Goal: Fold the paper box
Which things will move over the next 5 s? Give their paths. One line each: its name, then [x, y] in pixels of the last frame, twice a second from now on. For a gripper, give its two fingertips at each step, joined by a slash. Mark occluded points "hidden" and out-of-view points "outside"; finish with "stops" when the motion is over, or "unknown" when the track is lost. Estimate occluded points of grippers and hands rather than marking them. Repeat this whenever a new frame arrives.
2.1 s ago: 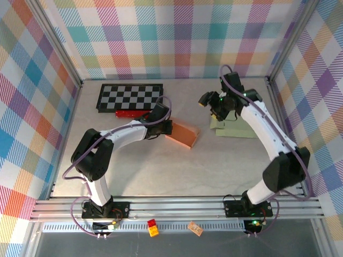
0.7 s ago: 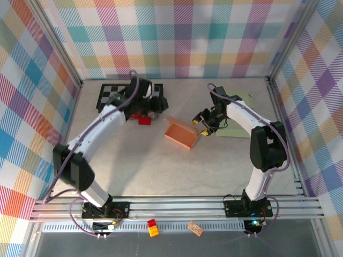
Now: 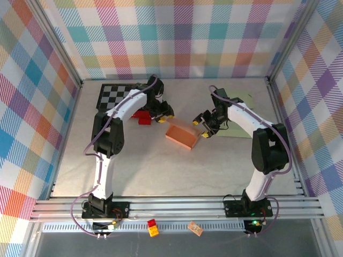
salmon pink paper box: [183, 133] [184, 135] [186, 137] [187, 139] [189, 141] [190, 142] [188, 142] [186, 142] [184, 142] [183, 140] [182, 135]
robot's left gripper: [166, 121]/[172, 118] [168, 124]/[172, 122] [167, 131]/[172, 128] [167, 136]/[172, 133] [167, 138]/[173, 136] [167, 132]/[174, 129] [171, 139]/[177, 137] [170, 141]/[173, 140] [168, 140]/[170, 139] [166, 140]/[169, 139] [166, 127]/[171, 127]
robot's right gripper: [194, 126]/[202, 134] [195, 126]/[200, 133] [195, 129]/[203, 137] [197, 136]/[208, 143] [198, 138]/[208, 144] [199, 140]/[208, 144] [198, 141]/[204, 144] [194, 139]/[204, 143] [191, 138]/[201, 142] [188, 135]/[194, 141] [188, 129]/[192, 134]

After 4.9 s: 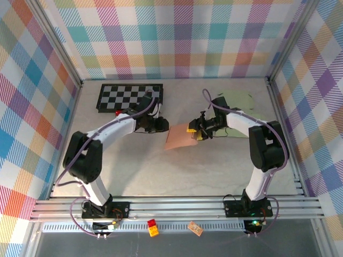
robot's left gripper: [163, 130]/[168, 129] [170, 135]/[176, 141] [174, 134]/[178, 145] [173, 133]/[177, 144] [175, 134]/[179, 145] [173, 132]/[179, 150] [172, 133]/[178, 151] [174, 134]/[179, 147] [175, 137]/[178, 146] [172, 141]/[175, 150] [171, 141]/[176, 151]
robot's right gripper: [187, 131]/[192, 136] [190, 126]/[194, 133] [190, 128]/[194, 135] [190, 130]/[193, 138] [191, 132]/[194, 139] [191, 133]/[194, 141] [191, 133]/[194, 140] [192, 133]/[195, 140] [191, 132]/[194, 140] [193, 129]/[198, 140] [192, 127]/[197, 137]

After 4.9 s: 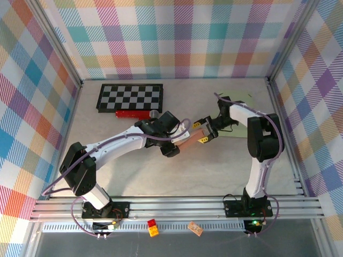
salmon pink paper box: [189, 139] [184, 138] [182, 138] stops
robot's left gripper: [171, 141]/[176, 151] [171, 132]/[180, 149] [161, 104]/[179, 113] [162, 134]/[172, 150] [165, 130]/[174, 146] [169, 134]/[175, 147] stops
robot's right gripper: [193, 130]/[198, 140] [191, 128]/[195, 135] [191, 128]/[194, 135] [189, 129]/[192, 136] [189, 130]/[192, 137] [191, 129]/[196, 139] [199, 116]/[206, 125] [201, 127]/[209, 125] [195, 128]/[201, 125] [196, 128]/[199, 127] [197, 127]/[198, 127]

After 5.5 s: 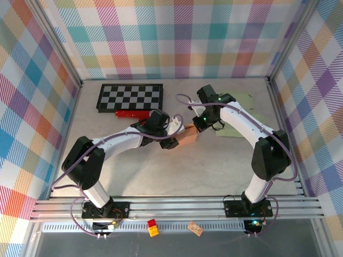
robot's left gripper: [171, 133]/[176, 142] [172, 134]/[176, 141] [172, 133]/[176, 141] [169, 131]/[175, 141] [160, 124]/[171, 133] [154, 128]/[163, 133] [154, 128]/[163, 133] [154, 127]/[161, 133] [154, 127]/[162, 133] [156, 128]/[160, 131] [159, 128]/[159, 128]

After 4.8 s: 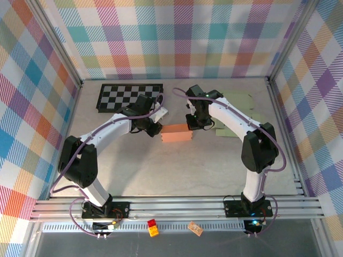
robot's right gripper: [193, 129]/[194, 129] [193, 129]/[193, 129] [192, 127]/[192, 127] [192, 127]/[192, 127] [192, 128]/[192, 128] [192, 128]/[193, 128] [192, 128]/[193, 127] [192, 129]/[194, 129] [188, 126]/[199, 131] [187, 117]/[193, 129] [187, 124]/[193, 134]

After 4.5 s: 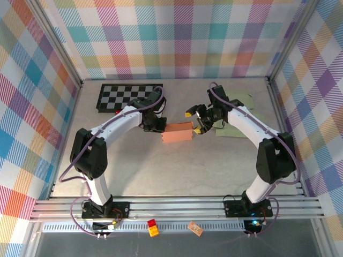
salmon pink paper box: [177, 132] [178, 133] [179, 134] [180, 135] [179, 134] [179, 134] [179, 134] [180, 135] [180, 138] [181, 142] [181, 147]
robot's left gripper: [160, 131]/[162, 131] [159, 131]/[163, 132] [160, 125]/[168, 123] [160, 133]/[166, 130] [160, 132]/[165, 129] [161, 129]/[164, 127] [161, 132]/[165, 130] [161, 132]/[165, 130] [162, 132]/[165, 130] [163, 146]/[165, 146] [160, 139]/[167, 137]
robot's right gripper: [187, 117]/[193, 129] [187, 124]/[193, 134] [188, 125]/[193, 134] [188, 126]/[193, 134] [188, 126]/[193, 134] [188, 126]/[193, 134] [189, 127]/[194, 135] [191, 130]/[196, 136] [192, 129]/[198, 135] [196, 126]/[203, 134] [195, 140]/[204, 147]

